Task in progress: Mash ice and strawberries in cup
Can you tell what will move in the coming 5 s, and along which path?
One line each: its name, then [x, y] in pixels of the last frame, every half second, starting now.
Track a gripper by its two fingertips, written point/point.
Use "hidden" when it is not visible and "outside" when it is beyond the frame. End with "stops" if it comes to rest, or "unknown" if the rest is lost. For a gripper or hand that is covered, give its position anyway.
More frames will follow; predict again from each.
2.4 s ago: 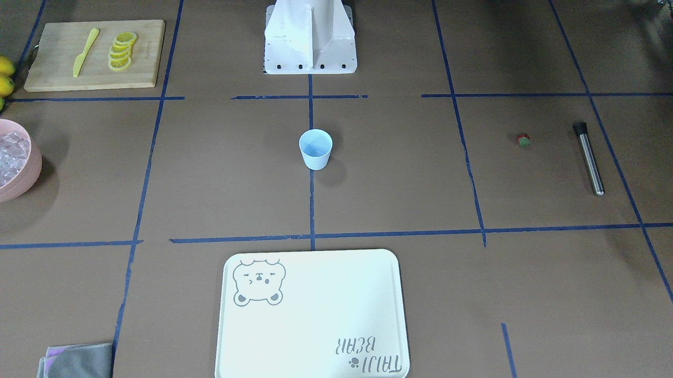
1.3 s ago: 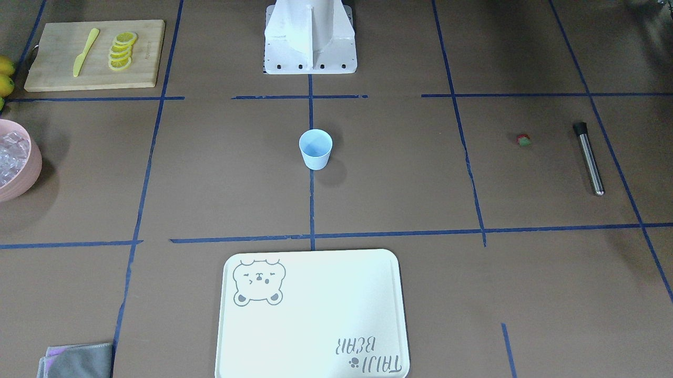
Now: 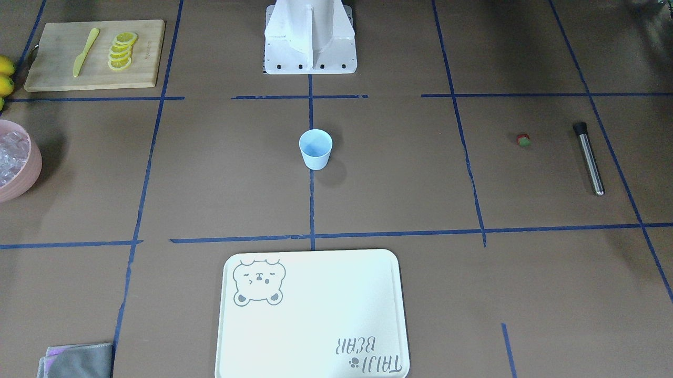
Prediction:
clear ice cube: hidden hidden hidden hidden hidden hidden hidden [114, 170] [186, 157] [258, 145] [310, 136]
robot's right gripper: outside outside outside outside outside outside [19, 164]/[6, 167] [122, 168]/[110, 170] [230, 153]/[218, 155] [303, 141]/[292, 141] [317, 138]/[306, 138]

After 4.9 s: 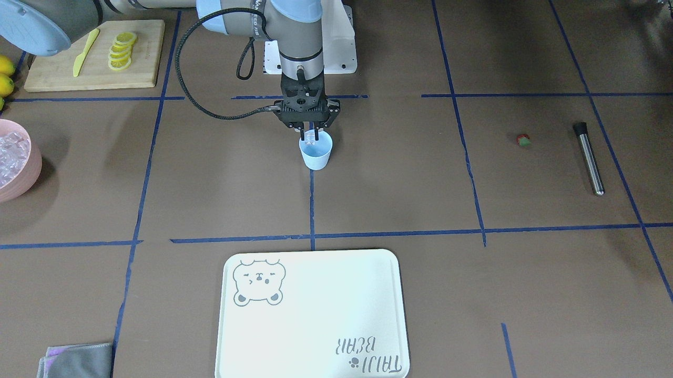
robot's right gripper: [315, 138]/[305, 138] [319, 138]/[307, 138] [329, 135]/[297, 135] [317, 145]/[278, 145] [214, 154]/[169, 161] [74, 156]/[25, 172] outside outside outside outside outside

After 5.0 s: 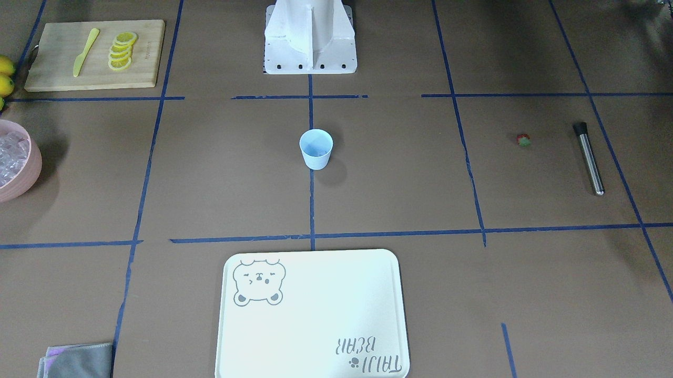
clear ice cube: hidden hidden hidden hidden [122, 152] [205, 137] [271, 128] [295, 131] [314, 134] hidden hidden
robot's right gripper: outside outside outside [2, 142]/outside [112, 149]/[101, 150] [216, 130]/[205, 130] [293, 122]/[282, 121] [317, 129]/[308, 128] [321, 132]/[311, 131] [333, 131]/[300, 128] [321, 137]/[282, 135]

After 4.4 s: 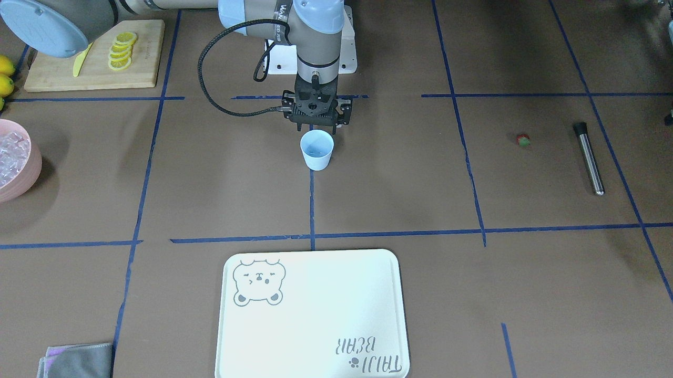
robot's right gripper: [331, 132]/[302, 129] [325, 136]/[287, 134] [245, 135]/[202, 138] [125, 135]/[78, 144] [29, 132]/outside outside outside outside [13, 147]/outside stops

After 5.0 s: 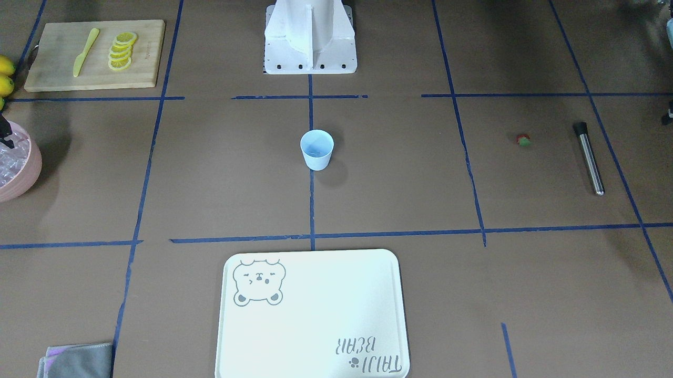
clear ice cube: hidden hidden hidden hidden hidden hidden [37, 136] [138, 129] [253, 120] [278, 129] [296, 140]
robot's right gripper: [12, 146]/outside [12, 147]/outside [11, 149]/outside [4, 152]/outside [1, 149]/outside outside [35, 136]/[20, 137] [154, 135]/[141, 135] [260, 124]/[247, 123] [317, 134]/[306, 132] [319, 138]/[308, 137]

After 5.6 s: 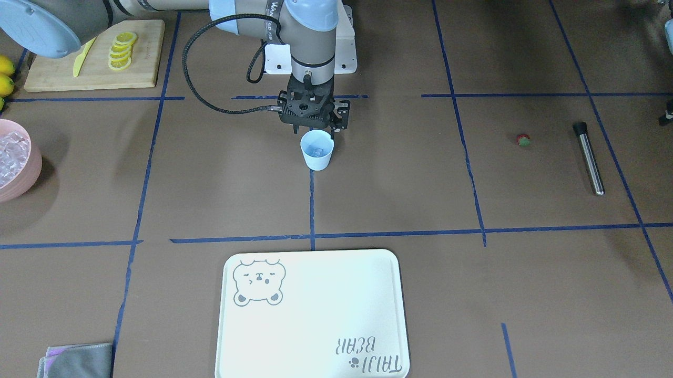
robot's left gripper: outside/[658, 124] outside/[659, 125] outside/[660, 128] outside/[661, 130] outside/[662, 132] outside/[664, 137] outside/[665, 139] outside/[649, 140] [633, 146]/[596, 137] [588, 132]/[552, 127] [555, 131]/[521, 128]
robot's right gripper: [329, 137]/[299, 132] [306, 148]/[265, 145] [188, 164]/[138, 169] [36, 158]/outside outside outside outside stops

